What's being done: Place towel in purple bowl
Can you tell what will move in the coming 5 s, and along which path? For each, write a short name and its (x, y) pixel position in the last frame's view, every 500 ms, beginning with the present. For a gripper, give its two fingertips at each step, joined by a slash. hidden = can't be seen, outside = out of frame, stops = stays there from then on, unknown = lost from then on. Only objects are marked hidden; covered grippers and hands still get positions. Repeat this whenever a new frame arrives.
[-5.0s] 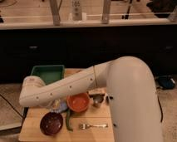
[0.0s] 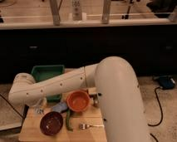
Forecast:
blue-gray towel: (39, 109) (39, 110) (38, 111) (38, 111) (38, 112) (38, 112) (37, 113) (41, 118) (44, 121) (47, 122) (48, 123)
robot's right gripper: (42, 110)/(40, 109) (41, 110)/(40, 109) (40, 110)/(39, 110) (40, 110)/(39, 110) (40, 110)/(39, 110) (40, 110)/(38, 110) (40, 112)/(39, 111) (42, 117)/(40, 117) (47, 120)/(46, 120) (49, 121)/(48, 121) (55, 123)/(43, 121)

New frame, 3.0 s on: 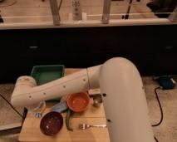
blue-gray towel: (37, 113) (41, 118) (44, 121) (47, 122) (48, 123) (50, 125) (51, 126) stops
robot's right gripper: (40, 112)/(39, 111) (42, 117)/(40, 117) (47, 120)/(46, 120) (49, 121)/(48, 121) (55, 123)/(43, 121) (61, 124)/(40, 121) (62, 124)/(40, 121) (61, 123)/(40, 121) (61, 122)/(39, 119) stops

